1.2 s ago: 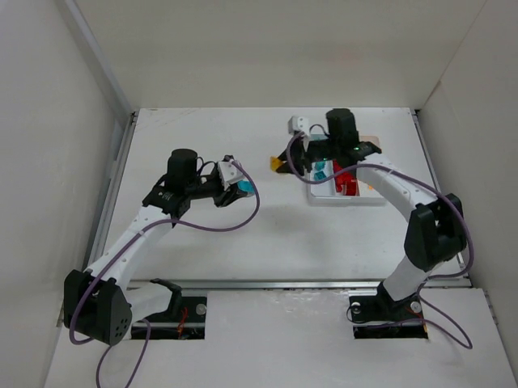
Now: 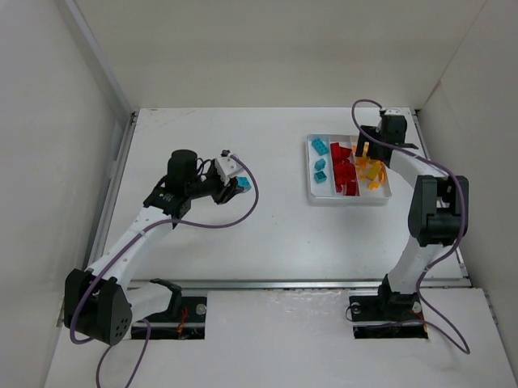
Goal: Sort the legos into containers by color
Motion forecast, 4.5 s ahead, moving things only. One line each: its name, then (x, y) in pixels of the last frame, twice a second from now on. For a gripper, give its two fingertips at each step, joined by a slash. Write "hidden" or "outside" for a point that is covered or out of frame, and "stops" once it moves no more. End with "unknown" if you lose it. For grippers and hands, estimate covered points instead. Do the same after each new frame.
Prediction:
teal lego brick: (243, 183) (245, 186) (251, 189) (251, 188) (250, 188) (250, 188) (272, 164) (316, 146) (319, 152) (320, 159)
robot's left gripper: (239, 180)/(243, 188) (244, 182)/(247, 190) (251, 185)/(253, 194) (251, 185)/(253, 194) (251, 185)/(253, 194) (251, 182)/(254, 194) (246, 170)/(256, 201) (228, 161)/(247, 186) (226, 165)/(245, 189) (213, 170)/(236, 190)
robot's right gripper: (360, 151)/(384, 153) (300, 168)/(314, 143) (257, 203)/(254, 175) (251, 195)/(249, 185) (251, 195)/(250, 185) (252, 194)/(250, 184) (273, 171)/(276, 163) (317, 152)/(326, 152) (312, 145)/(336, 144) (415, 131)/(439, 146)

